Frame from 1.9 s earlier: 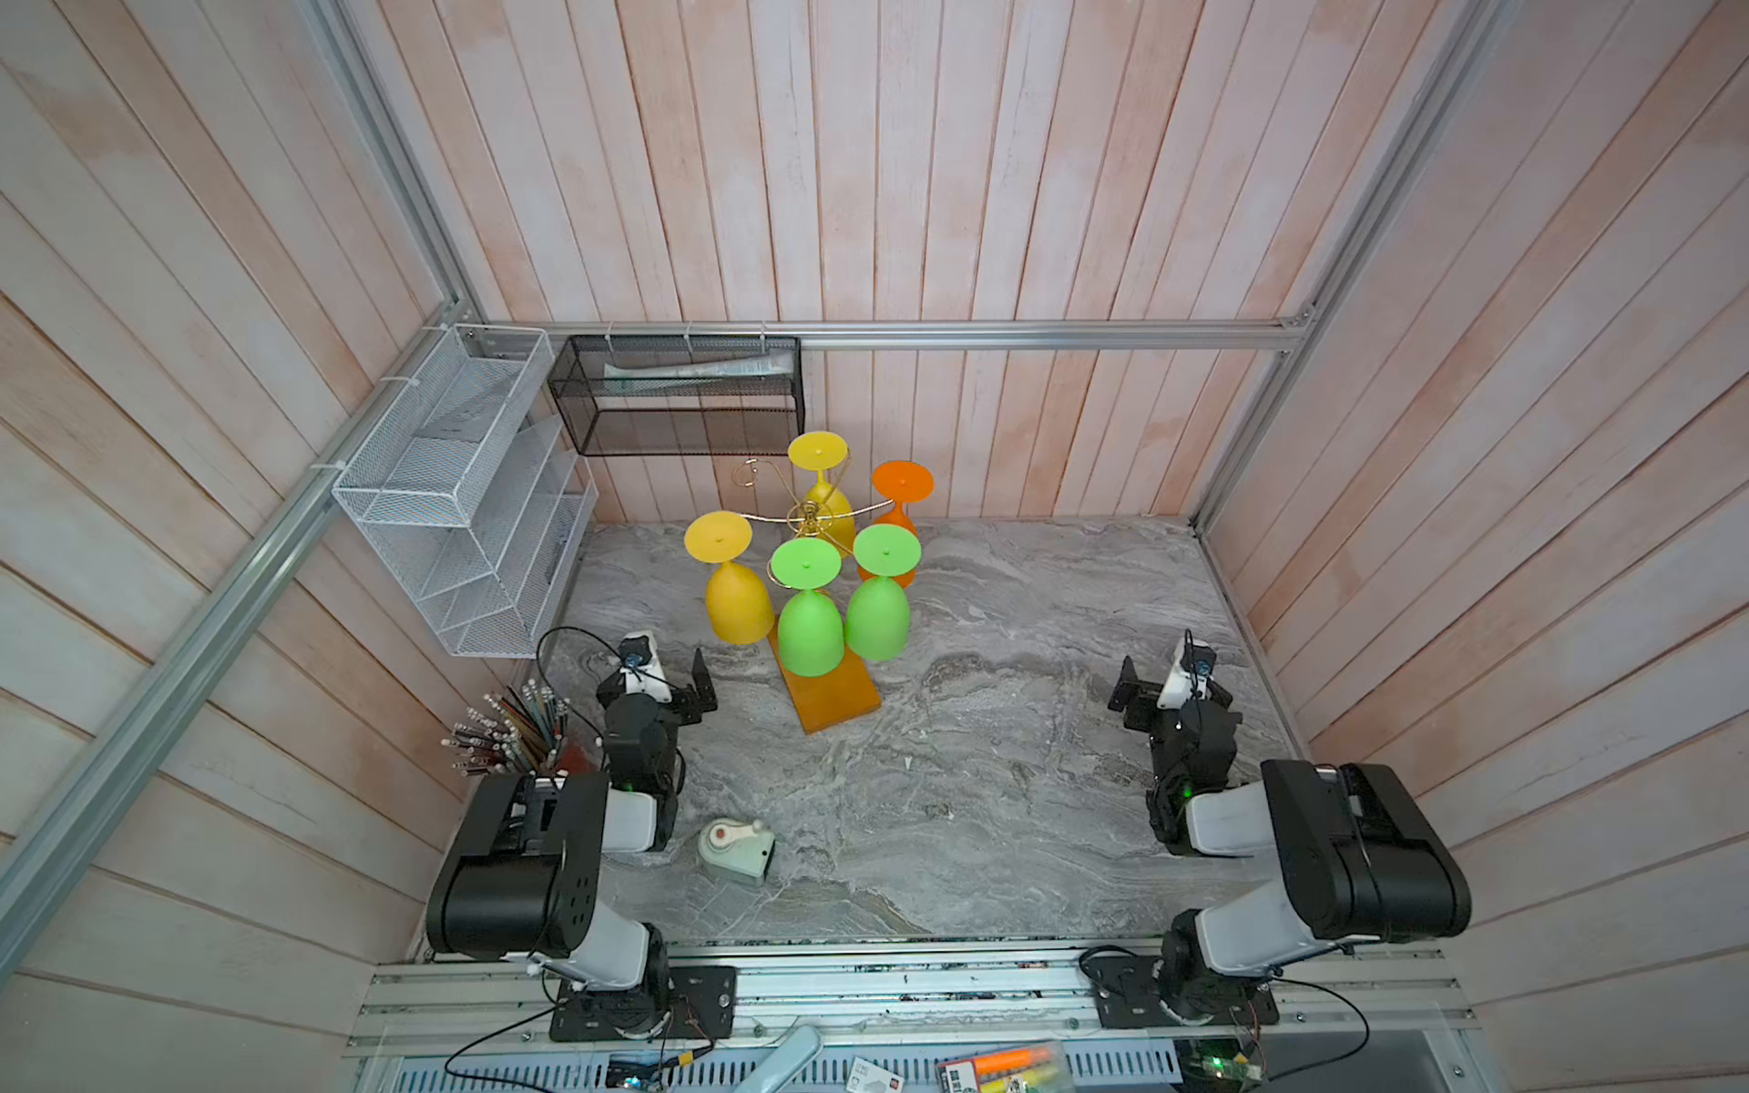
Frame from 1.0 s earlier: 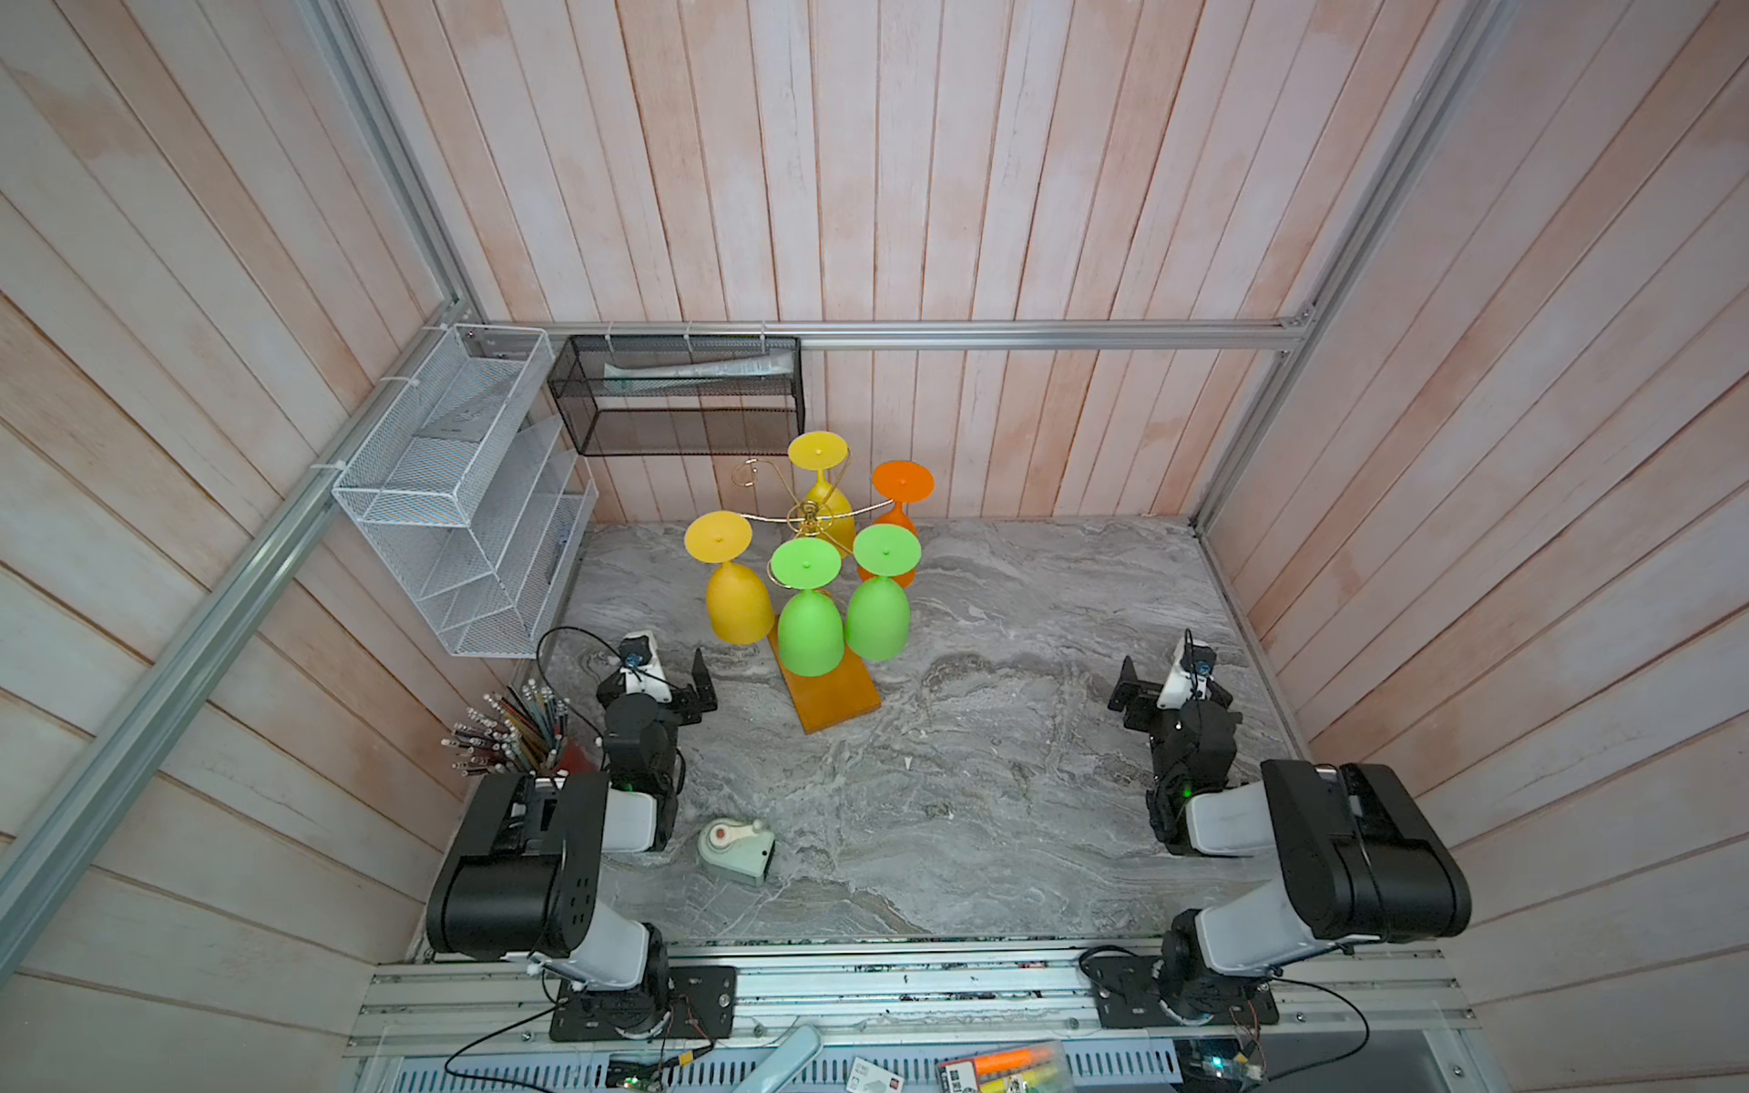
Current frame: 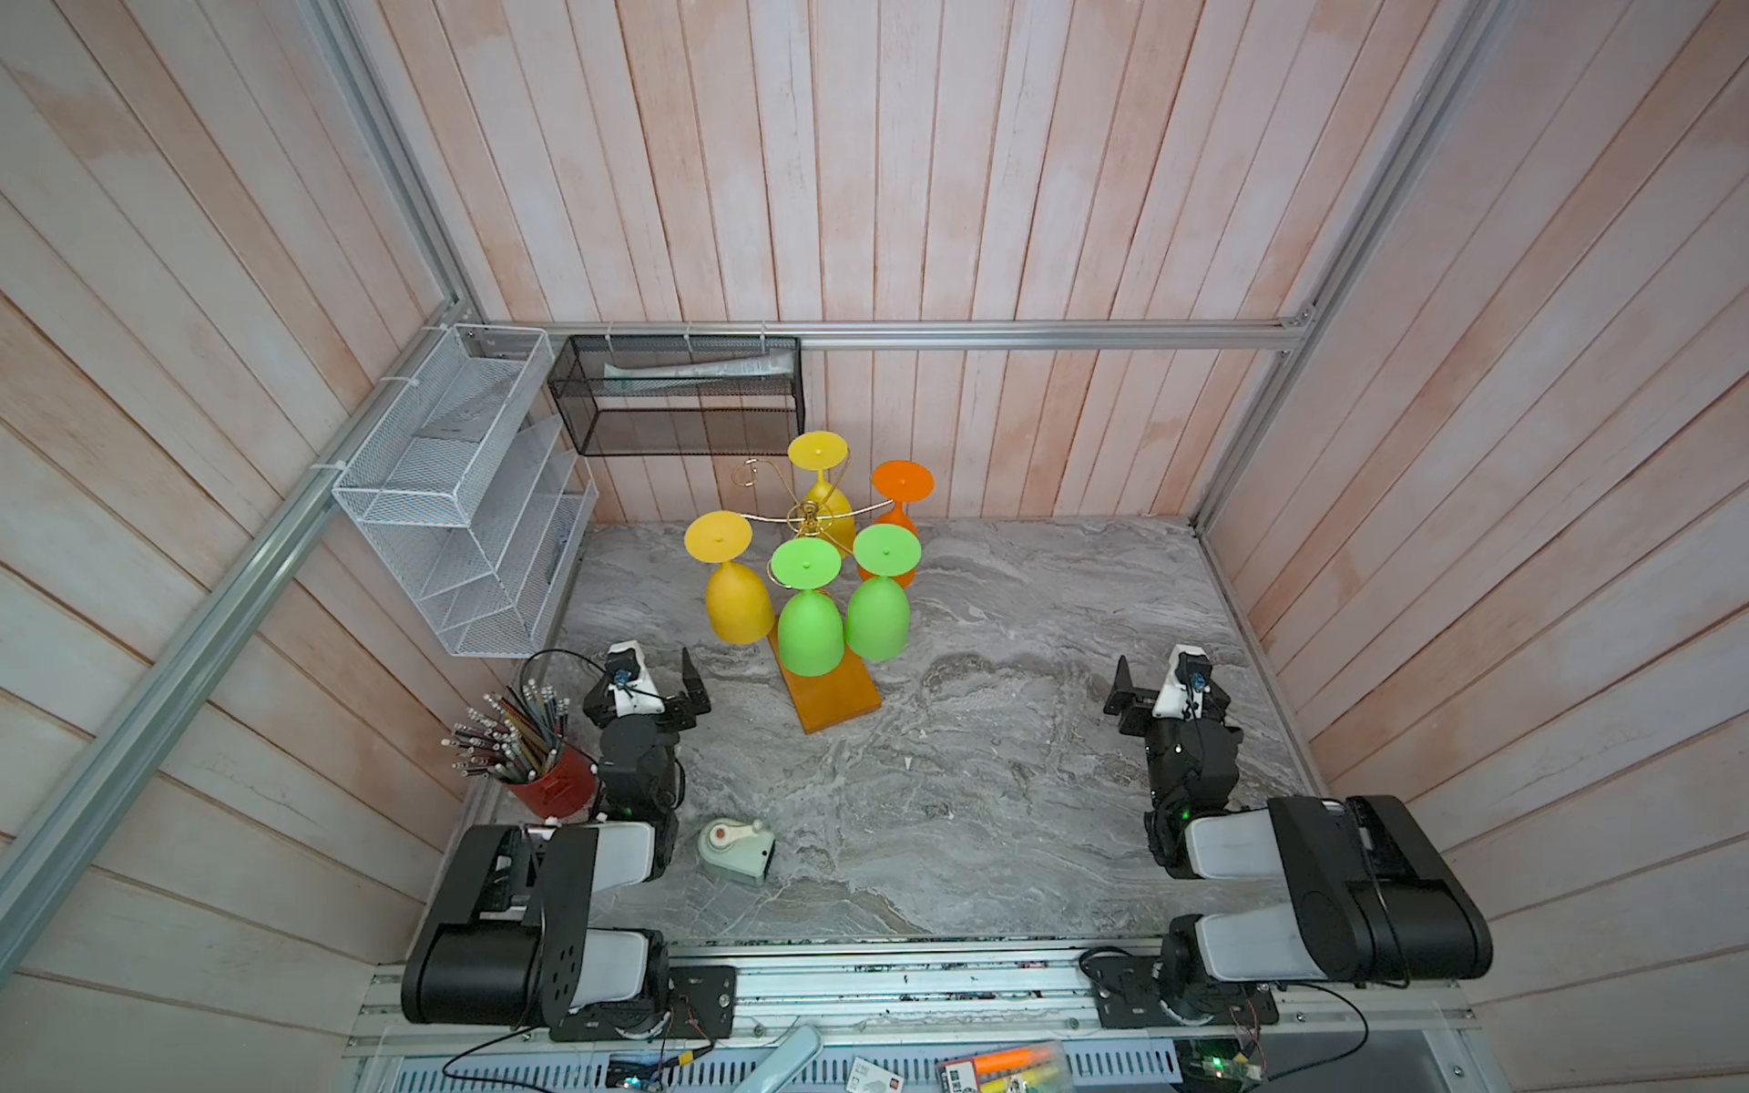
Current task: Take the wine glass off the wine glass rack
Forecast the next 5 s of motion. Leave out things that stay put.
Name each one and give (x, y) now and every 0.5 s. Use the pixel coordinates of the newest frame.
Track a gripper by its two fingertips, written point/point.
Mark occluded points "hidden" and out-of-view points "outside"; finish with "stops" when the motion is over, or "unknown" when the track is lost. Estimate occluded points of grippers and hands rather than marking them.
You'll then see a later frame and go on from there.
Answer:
green wine glass: (880, 596) (880, 596) (880, 596) (880, 596) (880, 596) (880, 596) (880, 596) (880, 596) (880, 596) (885, 595) (913, 584)
green wine glass: (809, 607) (809, 607) (809, 607) (809, 607) (809, 607) (809, 607) (809, 607) (809, 607) (809, 607) (814, 606) (843, 599)
amber-yellow wine glass: (732, 579) (732, 579) (732, 579) (732, 579) (732, 579) (732, 579) (732, 579) (732, 579) (736, 578) (743, 571) (769, 561)
robot's left gripper: (614, 668)/(684, 652) (617, 646)/(687, 628) (613, 651)/(677, 624) (640, 657)/(689, 622) (672, 671)/(710, 635) (677, 669)/(714, 633) (679, 674)/(716, 637) (695, 672)/(726, 637) (743, 674)/(768, 642) (779, 679)/(799, 653) (809, 677)/(824, 660)
robot's right gripper: (1124, 660)/(1193, 669) (1134, 649)/(1204, 661) (1075, 628)/(1131, 638) (965, 680)/(1006, 680) (893, 704)/(922, 699) (849, 708)/(876, 705) (834, 700)/(860, 699) (834, 690)/(860, 691) (868, 681)/(894, 683) (894, 670)/(920, 674) (947, 658)/(971, 667)

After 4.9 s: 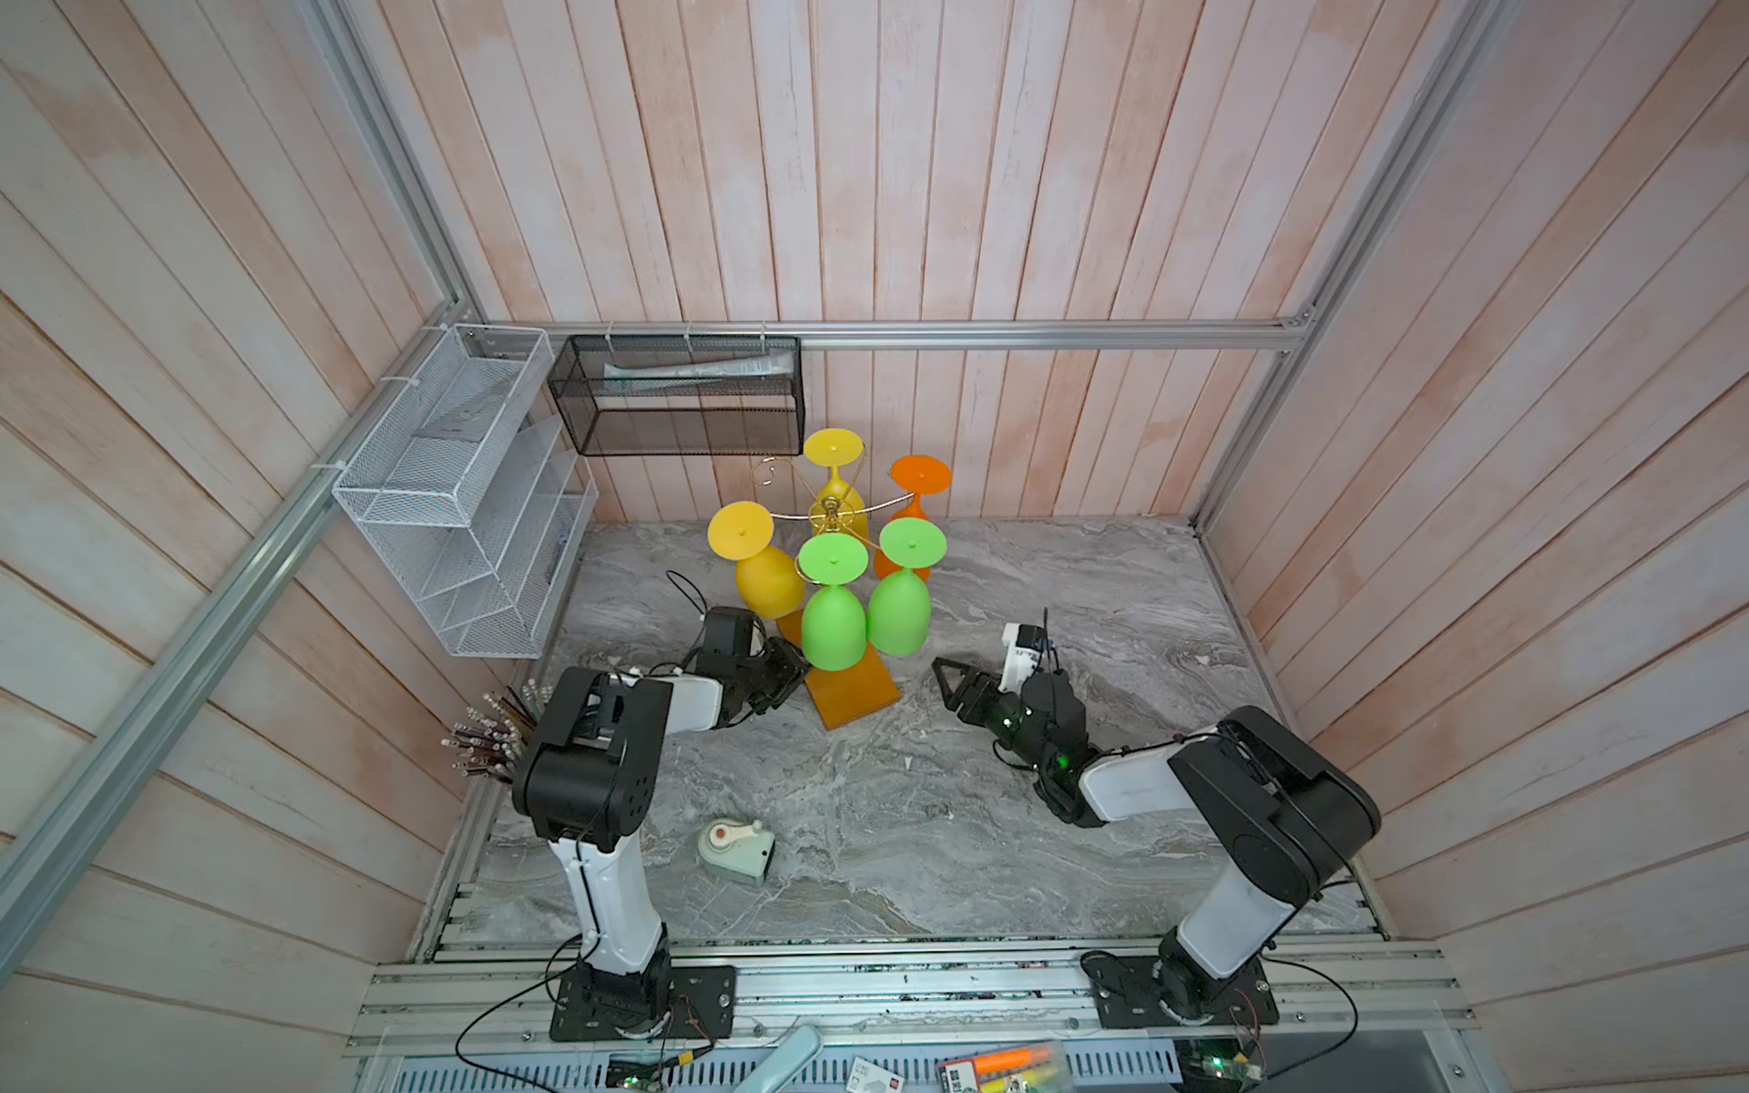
gold wire rack with wooden base: (842, 609) (876, 600) (894, 591) (900, 585) (887, 571) (877, 560) stops
green wine glass: (905, 587) (948, 572) (966, 564) (973, 560) (962, 540) (954, 525) stops
green wine glass: (834, 601) (881, 590) (899, 580) (905, 574) (897, 557) stops
amber-yellow wine glass: (760, 560) (808, 565) (830, 556) (835, 551) (827, 539) stops
yellow wine glass: (836, 489) (866, 482) (889, 475) (900, 470) (882, 457) (869, 448) stops
orange wine glass: (910, 519) (940, 506) (961, 500) (973, 497) (954, 479) (940, 465) stops
robot's left gripper: (802, 677)/(816, 659) (834, 669)/(848, 652) (857, 654)/(870, 638) (841, 643)/(862, 622) (800, 672)/(823, 650) (787, 665)/(814, 645) (749, 665)/(783, 649) (759, 595)/(803, 598) (816, 567)/(862, 597) stops
robot's right gripper: (936, 662)/(960, 670) (974, 669)/(998, 680) (962, 686)/(984, 698) (924, 676)/(943, 688) (907, 649)/(926, 661) (943, 620)/(961, 632) (1020, 610)/(1041, 621) (1036, 516)/(1057, 523) (1012, 468)/(1020, 484) (984, 463)/(988, 476) (982, 470)/(982, 471)

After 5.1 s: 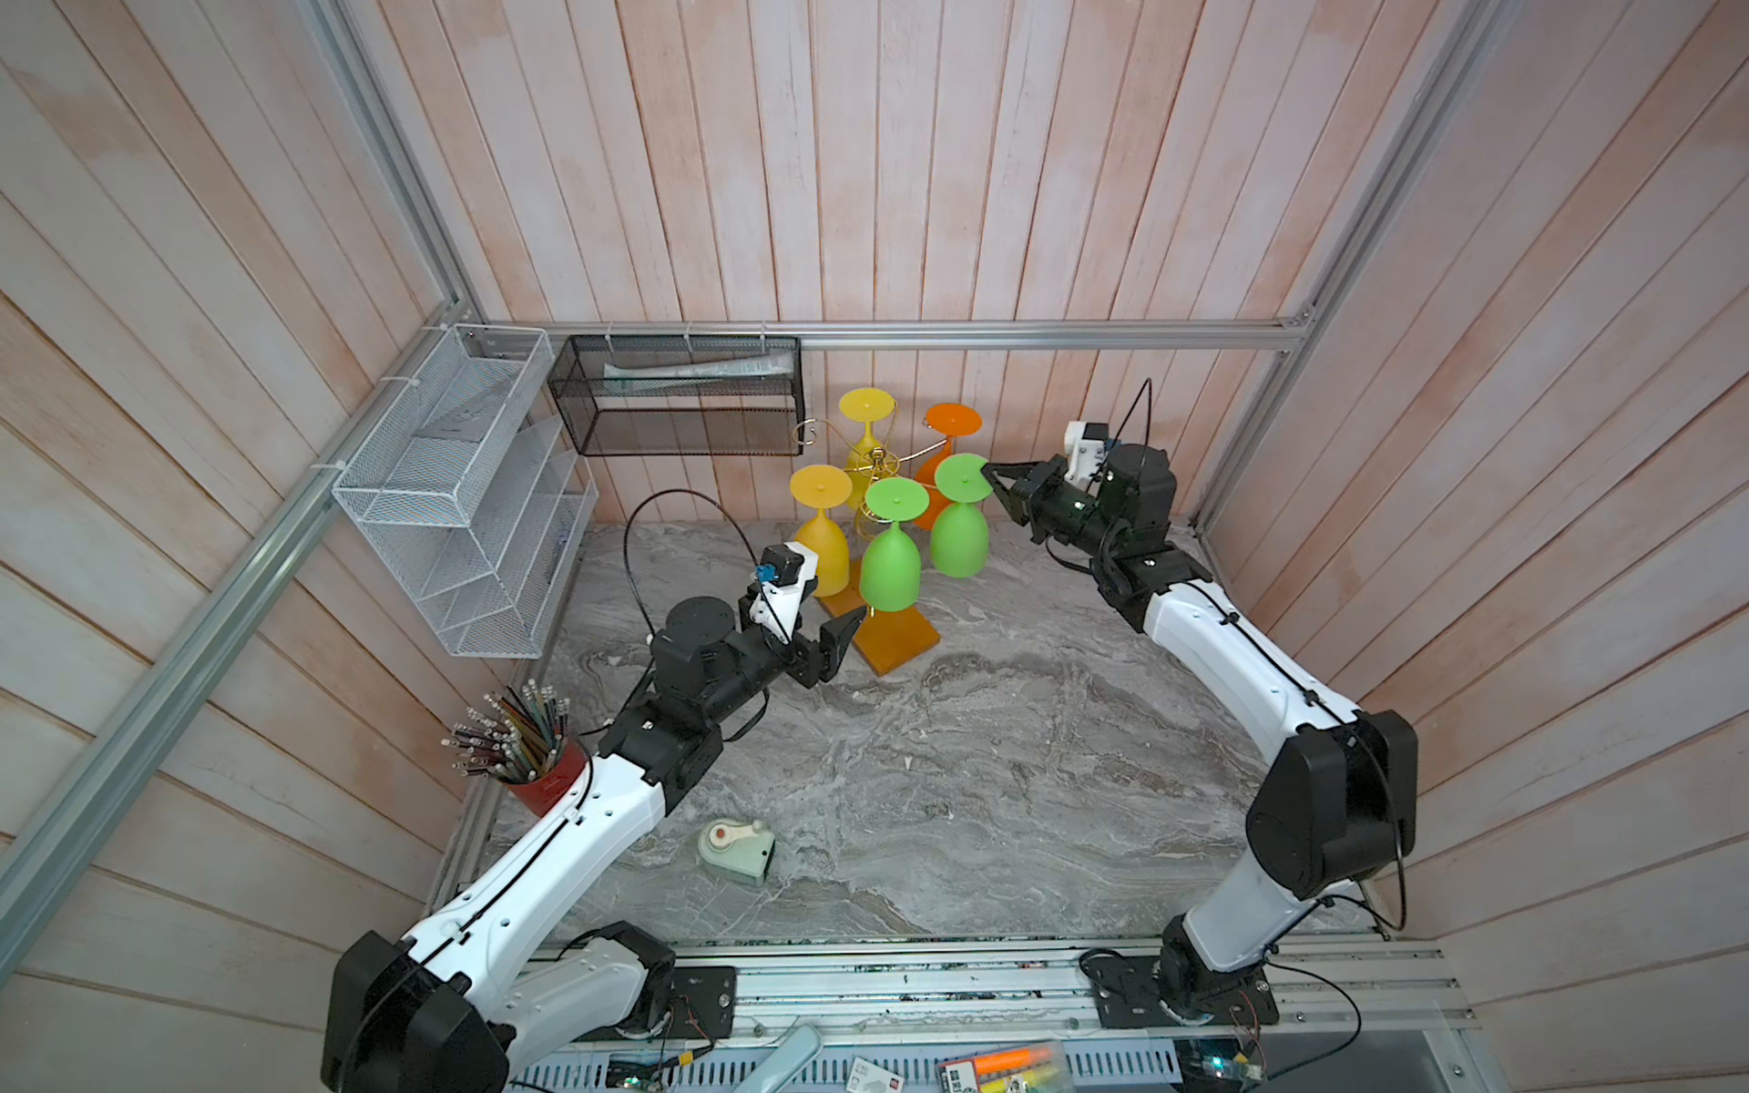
green wine glass: (959, 516) (959, 511) (941, 502) (939, 488) (970, 486) (1011, 513) (1041, 572) (1003, 635) (959, 690) stops
robot's left gripper: (818, 581)/(864, 610) (818, 581)/(863, 610) (816, 580)/(861, 609) (815, 581)/(861, 608) (817, 584)/(863, 611) (821, 587)/(865, 613) (822, 595)/(867, 620) (797, 608)/(845, 623) (783, 678)/(822, 667) (799, 712)/(833, 682) (836, 735)/(866, 701)
robot's right gripper: (984, 468)/(984, 469) (983, 464)/(983, 465) (962, 459)/(962, 459) (952, 437)/(953, 438) (989, 435)/(989, 436) (1038, 465)/(1038, 466) (1064, 532)/(1065, 532) (998, 638)/(999, 638) (938, 703)/(940, 702) (902, 749)/(903, 748) (902, 750)/(902, 749)

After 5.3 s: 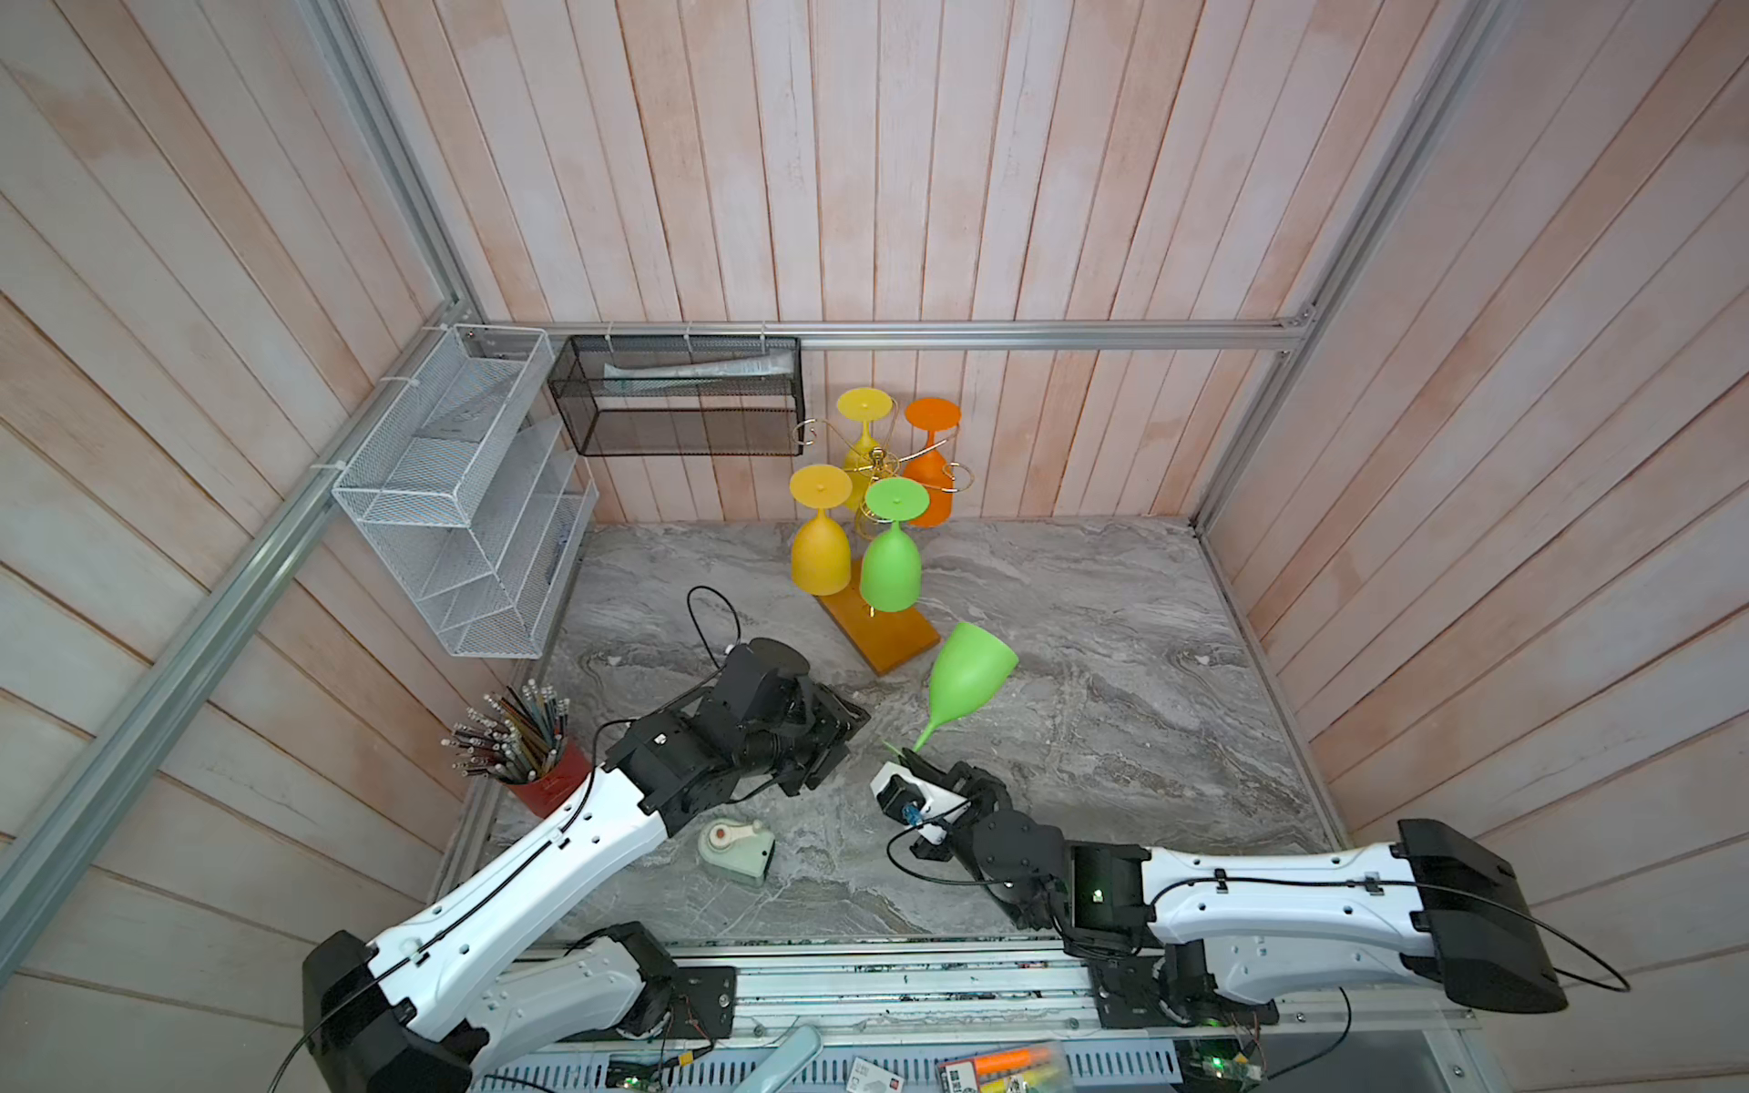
green wine glass: (954, 691) (951, 695) (948, 700) (948, 700) (949, 700) (940, 700) (918, 701) (905, 704) (891, 708) (898, 706) (905, 704)
robot's left gripper: (846, 746)/(867, 715) (860, 747)/(872, 722) (875, 765)/(885, 743) (883, 762)/(889, 750) (889, 754)/(891, 750) (883, 753)/(883, 751) (848, 763)/(848, 761) (831, 760)/(831, 759) (825, 734)/(826, 733) (836, 723)/(837, 722) (843, 714)/(845, 713)
robot's right gripper: (902, 755)/(903, 754) (896, 768)/(897, 766) (896, 765)/(897, 764) (895, 766)/(896, 765) (893, 769)/(894, 768) (889, 773)/(897, 761) (897, 762)/(924, 734) (964, 697)/(999, 678) (987, 640)/(1015, 635) (974, 650)/(995, 650) (961, 670)/(980, 669)

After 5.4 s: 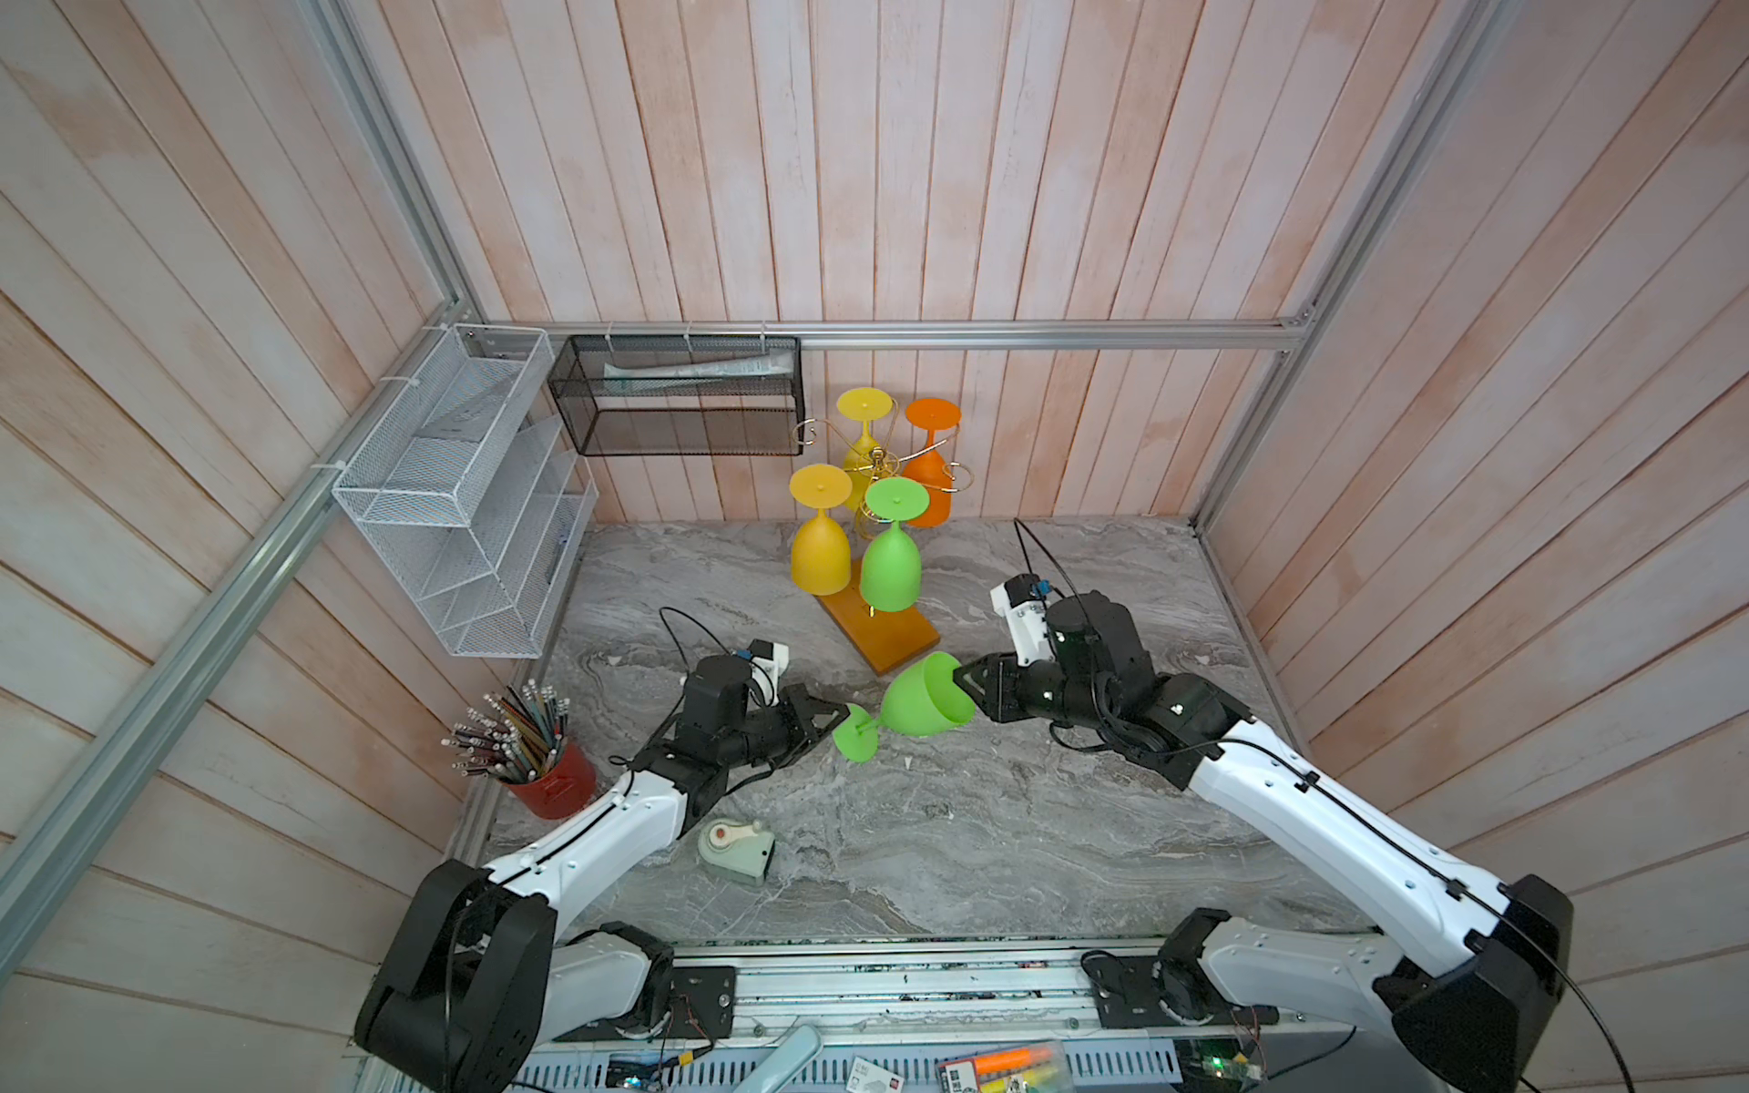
green wine glass: (910, 702) (916, 699) (945, 684) (1052, 624) (1092, 572) (1071, 525) (1049, 533) (1043, 537) stops
robot's left gripper: (846, 712)/(847, 711) (846, 710)/(848, 708) (827, 713)/(861, 689) (808, 697)/(851, 690) (806, 687)/(856, 696) (822, 683)/(868, 703) stops
robot's right gripper: (955, 675)/(969, 674) (949, 678)/(950, 677) (979, 673)/(980, 673) (1110, 617)/(1112, 617) (1132, 563)/(1133, 563) (1103, 511)/(1105, 511) (1080, 521)/(1081, 521) (1071, 522)/(1072, 522) (1064, 528)/(1065, 528) (1055, 517)/(1070, 521) (1050, 503)/(1082, 510)

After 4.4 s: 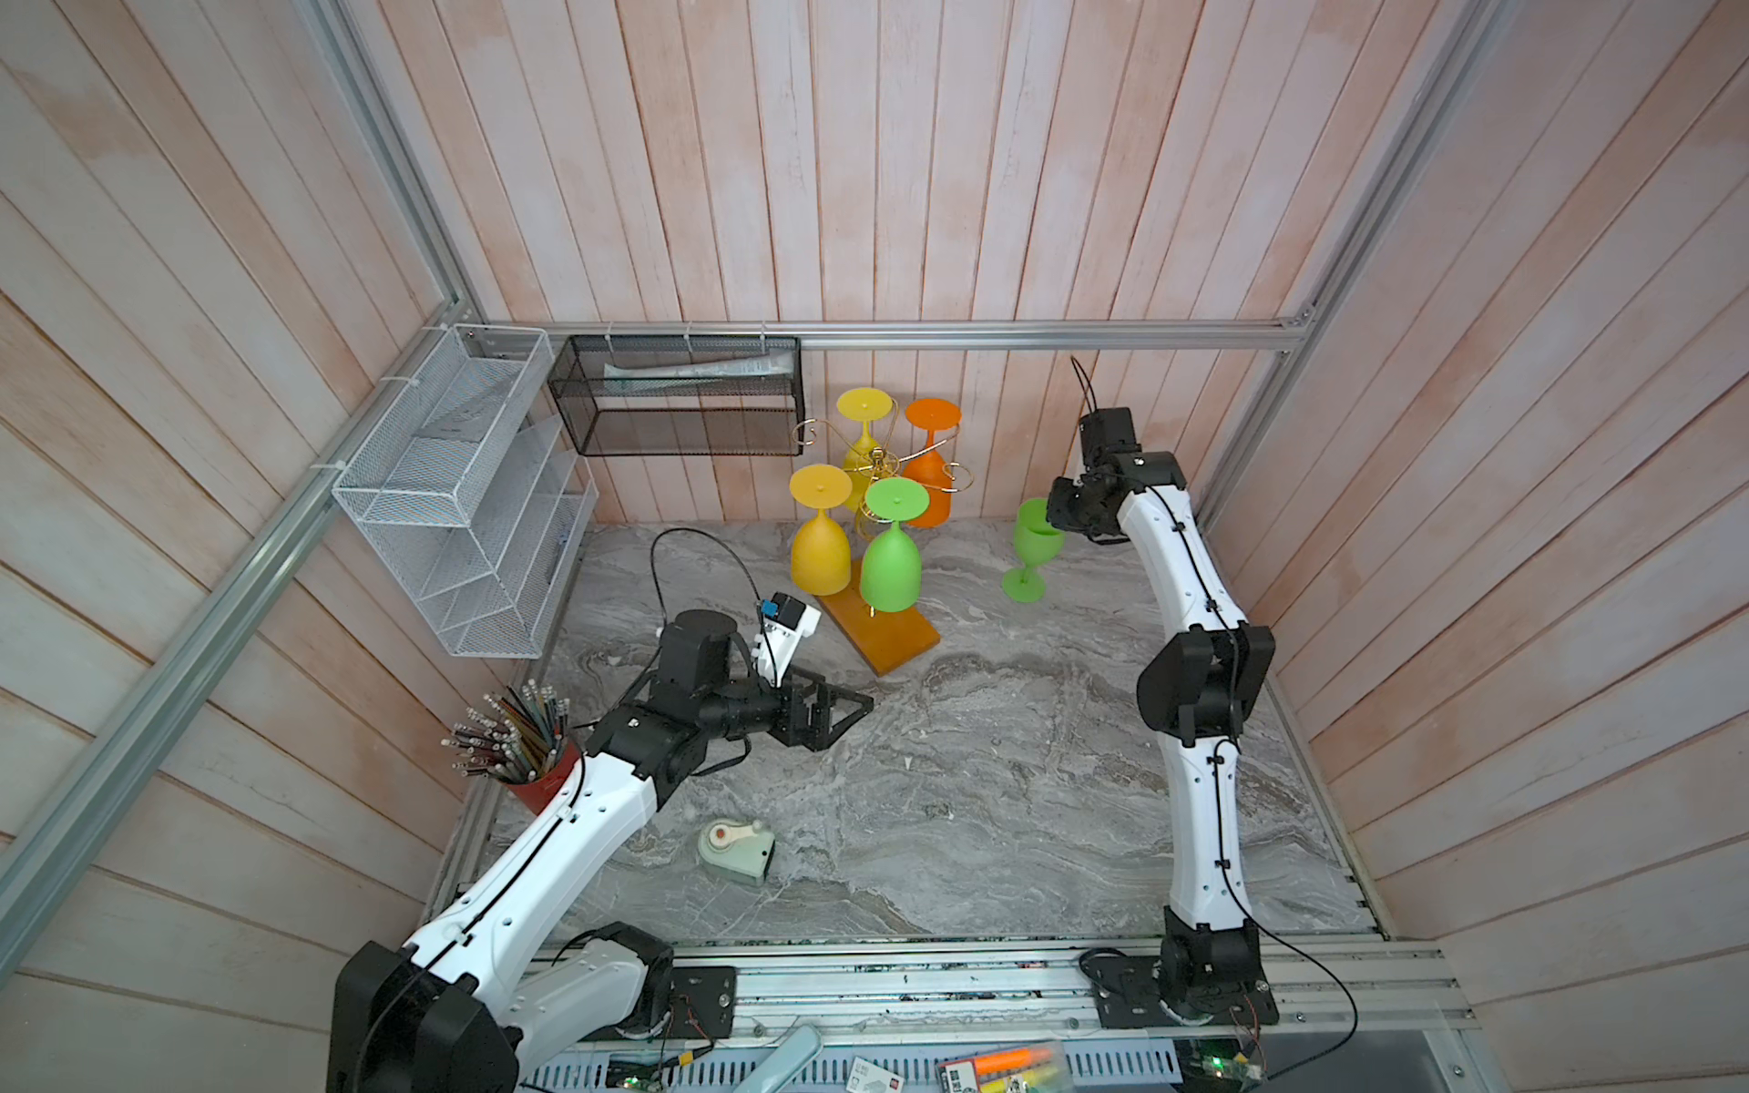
robot's left gripper: (826, 682)/(871, 705) (824, 680)/(869, 703) (808, 682)/(858, 704) (771, 646)/(833, 655) (760, 600)/(821, 585) (754, 579)/(821, 581) (764, 588)/(830, 616) (770, 597)/(833, 631) stops
robot's right gripper: (1056, 518)/(1069, 521) (1049, 510)/(1077, 515) (1061, 459)/(1104, 466) (1036, 468)/(1085, 469) (1011, 479)/(1043, 486) (974, 481)/(986, 495) (922, 508)/(929, 521) (908, 496)/(911, 502) stops

